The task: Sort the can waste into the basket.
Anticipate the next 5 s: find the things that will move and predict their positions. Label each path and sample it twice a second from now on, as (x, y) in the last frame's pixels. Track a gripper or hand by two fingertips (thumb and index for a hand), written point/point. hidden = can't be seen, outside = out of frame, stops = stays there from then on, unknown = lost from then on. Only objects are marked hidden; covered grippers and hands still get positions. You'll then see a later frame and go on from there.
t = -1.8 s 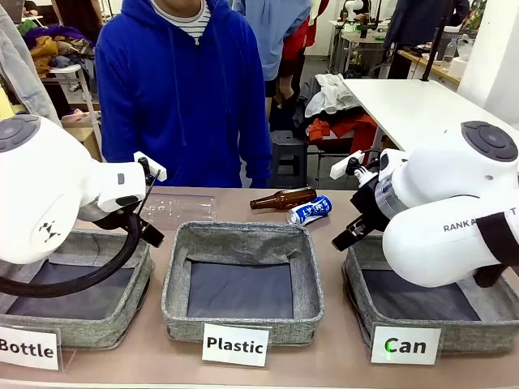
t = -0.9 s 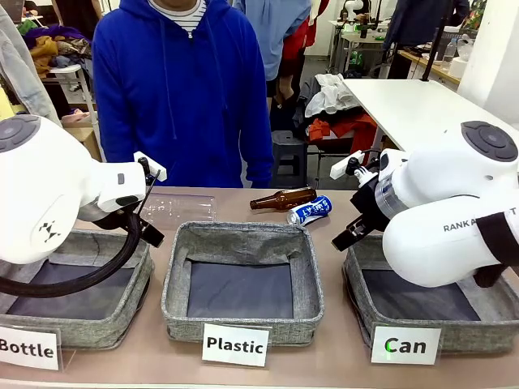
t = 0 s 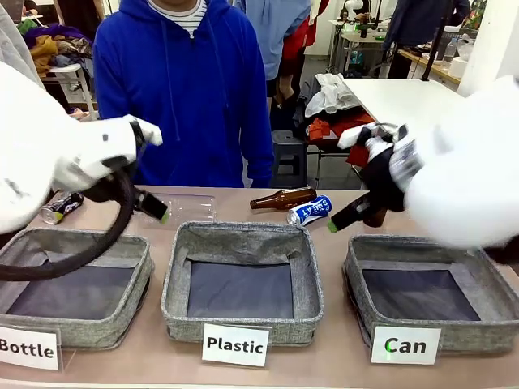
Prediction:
brown glass bottle: (379, 194) (379, 194) (379, 194) (379, 194) (379, 194) (376, 179) (309, 148) (243, 135) (206, 136) (141, 180) (96, 245)
hand on the left: outside outside outside outside outside (148, 182)/(143, 190) (163, 158)/(164, 164) (177, 141)/(184, 148) (184, 140)/(196, 150) (152, 182)/(137, 193) (122, 239)/(80, 251)
hand on the right: outside outside (270, 177)/(277, 180) (333, 166)/(351, 162) (380, 172)/(396, 165) (382, 165)/(390, 163) (305, 125)/(312, 131) (235, 108)/(242, 120) (200, 110)/(208, 125) (210, 143)/(215, 156) (244, 179)/(245, 187)
robot's left gripper: (164, 221)/(133, 205) (69, 180)/(52, 180) outside outside outside (32, 158)/outside (40, 189)/(17, 172) (42, 187)/(19, 171) (56, 187)/(36, 180) outside outside
robot's right gripper: (359, 213)/(329, 228) (450, 196)/(435, 177) outside outside outside stops

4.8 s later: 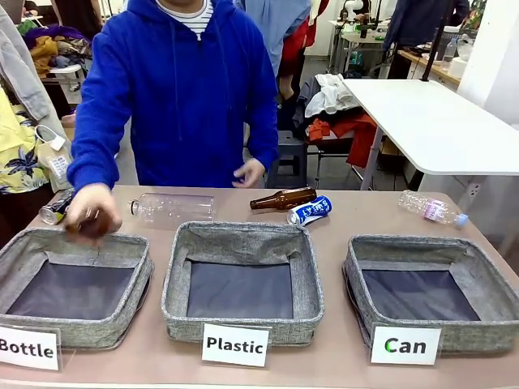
brown glass bottle: (91, 224) (104, 277) (109, 286) (112, 285) stops
black crumpled can: (62, 206) (62, 206) (62, 206) (62, 206) (62, 206) (62, 206) (62, 206) (62, 206) (62, 206) (62, 205) (53, 195)
small plastic bottle with blue cap: (432, 208) (432, 208) (432, 208) (432, 208) (432, 208) (432, 208) (432, 208) (432, 208) (432, 208) (432, 208) (417, 203)
hand on the left: (118, 224)/(75, 235) (129, 263)/(87, 276) (135, 204)/(119, 218) (141, 164)/(140, 176) (145, 186)/(139, 194) outside outside outside outside outside outside
hand on the right: (235, 174)/(235, 185) (256, 185)/(261, 190) outside outside outside outside outside outside (383, 181)/(396, 177) (405, 205)/(428, 197) (391, 199)/(418, 191)
robot's left gripper: outside outside outside outside outside (59, 187)/(42, 177) (68, 191)/(49, 180) (68, 207)/(50, 198) (70, 210)/(65, 207) (66, 211)/(65, 210) (64, 200)/(58, 196)

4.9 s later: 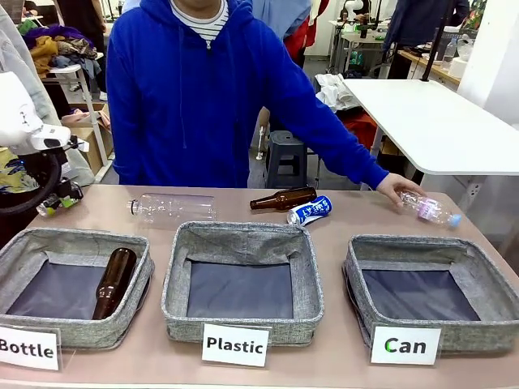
black crumpled can: (60, 200) (23, 173) (0, 204) (89, 220) (140, 215) (167, 184) (310, 203) (430, 292) (415, 293) (430, 244) (442, 261)
small plastic bottle with blue cap: (426, 208) (384, 183) (298, 239) (278, 274) (263, 274) stops
hand on the right: (400, 205)/(425, 196) (356, 177)/(391, 169) (279, 217)/(315, 225) (281, 235)/(313, 241) (301, 214)/(325, 215) (308, 177)/(318, 176) outside outside outside outside outside
robot's left gripper: (66, 205)/(60, 202) (38, 178)/(32, 176) outside (71, 232)/(78, 221) (136, 231)/(142, 221) (164, 199)/(165, 189) (312, 215)/(311, 203) (431, 305)/(432, 286) (420, 315)/(422, 296) (444, 240)/(437, 226) (460, 260)/(446, 234)

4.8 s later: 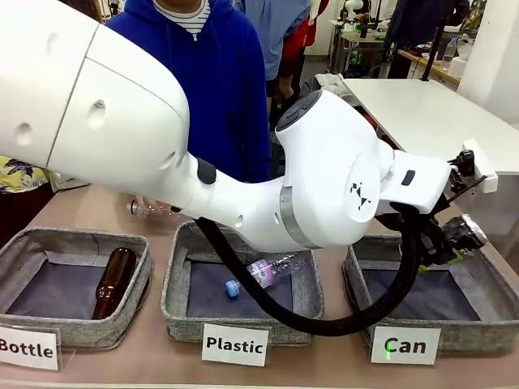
black crumpled can: (448, 242) (431, 289) (429, 288) (427, 286) stops
small plastic bottle with blue cap: (264, 274) (264, 274) (264, 274) (264, 274) (264, 274) (251, 272) stops
large clear plastic bottle: (174, 208) (174, 208) (193, 210) (212, 211) (237, 245) (234, 300) stops
hand on the left: (168, 200)/(163, 215) (173, 204)/(167, 222) (194, 201)/(193, 218) (215, 199)/(219, 213) (235, 224)/(247, 245) (241, 217)/(241, 237) (195, 135)/(205, 144) (161, 166)/(157, 175) outside outside (147, 183)/(141, 191)
robot's left gripper: (460, 267)/(440, 228) (464, 260)/(444, 222) (469, 255)/(445, 213) (435, 210)/(407, 178) (427, 228)/(401, 192) (425, 225)/(398, 189) (359, 160)/(330, 139) (161, 127)/(146, 139) outside/(4, 176) stops
robot's right gripper: outside outside outside outside outside outside outside (435, 194)/(436, 159) (399, 205)/(409, 163) (407, 204)/(416, 164) (405, 206)/(414, 165)

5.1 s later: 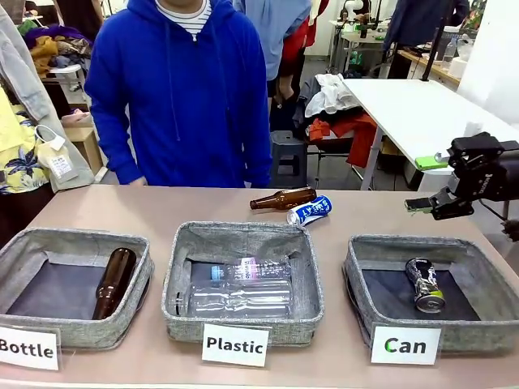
brown glass bottle: (285, 199) (285, 199) (285, 199) (285, 199) (285, 198) (276, 185) (260, 165) (215, 176) (123, 236) (51, 284) (55, 284)
hand on the left: (147, 183)/(141, 191) (154, 141)/(157, 146) (196, 127)/(203, 131) (267, 149)/(273, 154) (292, 176)/(300, 184) (288, 174)/(298, 183) (274, 151)/(284, 161) (231, 164)/(231, 175) (142, 230)/(120, 242) (77, 273)/(39, 286) (104, 222)/(81, 232)
robot's left gripper: outside/(5, 176) outside/(6, 176) outside/(6, 176) outside/(6, 176) outside/(5, 175) outside/(5, 175) outside/(5, 176) outside/(5, 175) outside outside outside
robot's right gripper: (405, 206)/(414, 165) (401, 210)/(395, 180) (376, 176)/(348, 174) (362, 181)/(338, 182) (456, 162)/(452, 155) (499, 186)/(498, 177) (460, 181)/(452, 180) (419, 160)/(405, 167) (403, 166)/(388, 179) (327, 167)/(324, 191) (309, 189)/(314, 215)

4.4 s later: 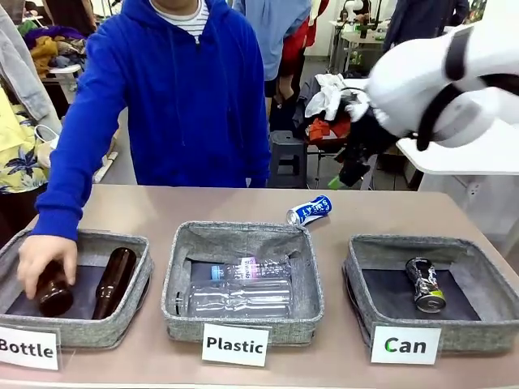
brown glass bottle: (50, 284) (54, 284) (58, 284) stops
blue and white can: (310, 211) (310, 211) (310, 212) (311, 212) (313, 215) (315, 217) (326, 215) (381, 218) (435, 221) (444, 223) (441, 223)
hand on the left: (71, 283)/(31, 297) (99, 232)/(73, 243) (127, 182)/(115, 190) (154, 131)/(157, 136) outside outside outside outside outside outside outside
robot's left gripper: outside outside outside outside (13, 214)/(13, 240) (3, 209)/(5, 236) stops
robot's right gripper: (339, 164)/(332, 186) (309, 185)/(314, 212) (308, 202)/(313, 227) (306, 206)/(310, 230) (308, 209)/(311, 232) (310, 219)/(311, 233) (311, 224)/(311, 228) (336, 200)/(336, 201) (422, 237)/(422, 238) (425, 241)/(424, 241) (432, 236)/(413, 234)

